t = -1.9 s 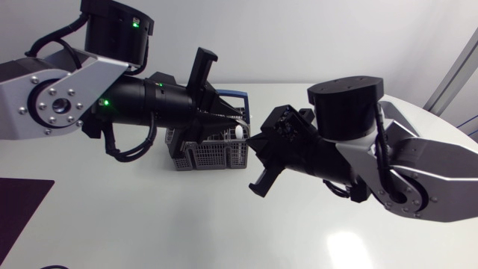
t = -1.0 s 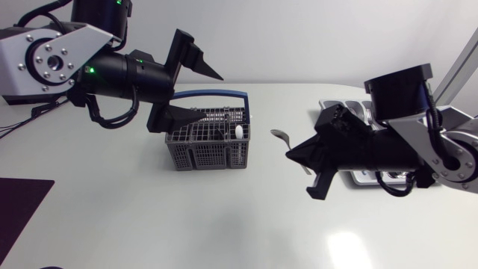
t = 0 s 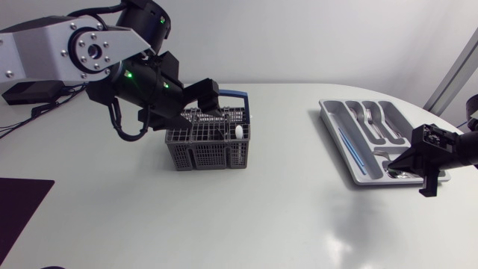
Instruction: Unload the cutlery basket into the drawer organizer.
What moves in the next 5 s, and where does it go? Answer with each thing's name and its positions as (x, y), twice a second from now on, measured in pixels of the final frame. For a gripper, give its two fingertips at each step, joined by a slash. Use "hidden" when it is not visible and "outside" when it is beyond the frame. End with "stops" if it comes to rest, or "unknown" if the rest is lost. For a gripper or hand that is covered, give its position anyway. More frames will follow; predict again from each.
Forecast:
metal teaspoon: (392, 161) (412, 161) (417, 169) (415, 173) (415, 173) (415, 173) (415, 173) hidden hidden hidden hidden
robot's left gripper: (190, 130)/(223, 120) (192, 123)/(226, 115) (192, 126)/(226, 120) (196, 135)/(230, 122) (193, 147)/(224, 129) (195, 155)/(221, 136) (203, 145)/(228, 128) (210, 137)/(231, 122) (208, 135)/(223, 125) (211, 137)/(221, 129) (214, 139)/(223, 133)
robot's right gripper: (387, 170)/(387, 170) (410, 167)/(410, 166) (416, 172)/(416, 168) (422, 167)/(425, 150) (409, 159)/(417, 133) (360, 160)/(371, 132) (318, 177)/(329, 147) (297, 186)/(309, 155) (289, 193)/(301, 161) (281, 198)/(293, 166) (274, 201)/(286, 170)

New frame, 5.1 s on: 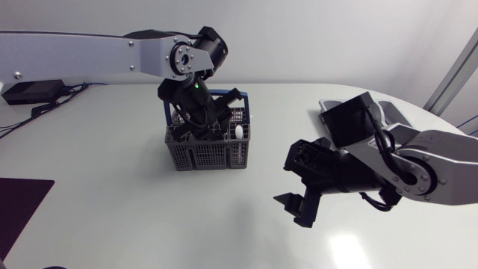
metal teaspoon: (220, 143) (220, 143) (220, 143) (219, 140) (218, 130) (216, 121) (214, 116) (226, 127) (238, 138) (247, 146) (247, 146)
robot's left gripper: (215, 140)/(224, 134) (219, 139)/(222, 137) (221, 137)/(221, 137) (220, 131)/(221, 131) (218, 122)/(218, 122) (217, 111)/(217, 110) (207, 102)/(208, 101) (218, 120)/(218, 120) (239, 133)/(239, 132) (244, 140)/(245, 140) (246, 141)/(246, 140)
robot's right gripper: (274, 202)/(286, 170) (274, 202)/(285, 170) (273, 202)/(284, 171) (272, 203)/(283, 172) (271, 205)/(282, 173) (272, 205)/(283, 172) (272, 202)/(285, 168) (273, 187)/(291, 152) (257, 179)/(276, 145) (247, 167)/(259, 146) (248, 156)/(253, 148)

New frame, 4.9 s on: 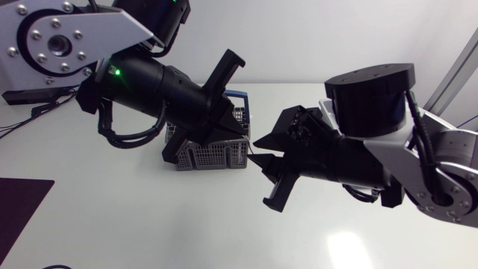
metal teaspoon: (247, 146) (247, 146) (255, 151) (284, 150) (332, 162) (376, 173) (410, 162) (412, 166) (414, 170) (416, 174) (416, 174)
robot's left gripper: (246, 141)/(246, 140) (246, 140)/(246, 140) (243, 147)/(263, 120) (205, 158)/(242, 122) (199, 153)/(235, 131) (207, 148)/(244, 138) (208, 137)/(244, 132) (211, 134)/(246, 131) stops
robot's right gripper: (247, 158)/(254, 146) (248, 156)/(248, 155) (248, 159)/(248, 159) (279, 154)/(279, 154) (328, 169)/(328, 169) (371, 180)/(371, 180) (405, 167)/(405, 167) (413, 170)/(413, 170) (421, 167)/(421, 163) (416, 158)/(418, 144) (380, 159)/(388, 140)

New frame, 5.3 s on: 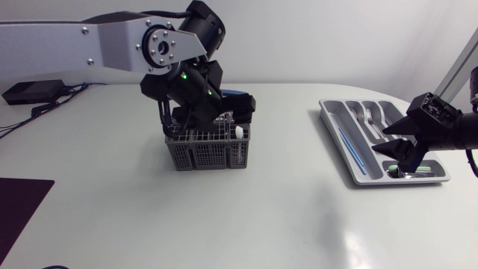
robot's left gripper: (215, 135)/(250, 133) (218, 138)/(251, 138) (217, 131)/(248, 134) (219, 127)/(249, 133) (221, 128)/(250, 136) (227, 126)/(249, 133) (229, 131)/(245, 135) (234, 131)/(250, 136) (236, 134)/(244, 136) (239, 135)/(240, 135) (242, 136)/(242, 136)
robot's right gripper: (369, 151)/(381, 134) (339, 159)/(351, 143) (315, 166)/(326, 149) (296, 174)/(307, 155) (280, 174)/(292, 154) (278, 177)/(290, 158) (278, 180)/(289, 161) (277, 181)/(288, 162) stops

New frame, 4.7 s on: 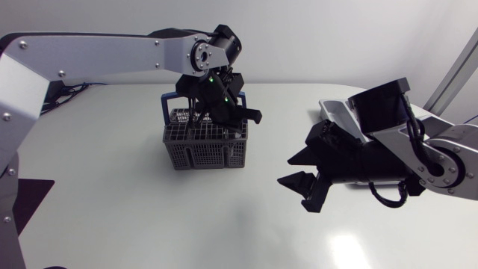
white plastic spoon: (236, 143) (237, 140) (237, 135) (237, 123) (235, 113) (242, 132) (259, 173) hidden hidden hidden (272, 214)
robot's left gripper: (240, 136)/(241, 136) (241, 135)/(242, 135) (240, 124)/(240, 124) (240, 114)/(240, 114) (235, 101)/(235, 101) (242, 124)/(242, 124) (262, 175)/(262, 175) (276, 203)/(277, 204) (277, 211)/(277, 212) stops
robot's right gripper: (277, 184)/(288, 164) (275, 185)/(287, 165) (274, 187)/(285, 167) (275, 188)/(286, 167) (279, 185)/(290, 163) (285, 182)/(296, 159) (284, 205)/(291, 175) (280, 240)/(280, 202) (275, 235)/(274, 209) (269, 227)/(269, 211) (268, 221)/(268, 220)

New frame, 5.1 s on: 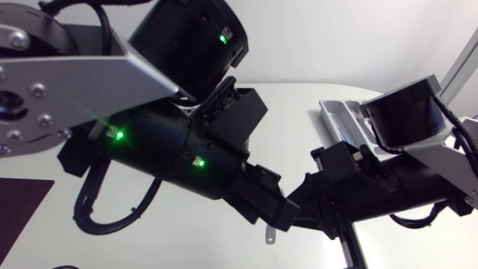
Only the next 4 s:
white plastic spoon: (272, 214) (282, 199) (310, 180) (356, 168) (397, 159) (411, 168) (408, 171) stops
robot's left gripper: (267, 204)/(280, 214) (224, 195)/(266, 220) (212, 162)/(259, 165) (188, 144)/(232, 144) (173, 139)/(212, 144) (162, 141)/(201, 147) (152, 146)/(190, 153) (137, 145)/(175, 152) (118, 150)/(156, 157)
robot's right gripper: (268, 221)/(268, 220) (278, 205)/(278, 205) (308, 186)/(308, 186) (354, 172)/(354, 172) (400, 160)/(400, 160) (416, 166)/(416, 166) (416, 171)/(418, 166) (421, 175)/(433, 148) (399, 163)/(423, 136)

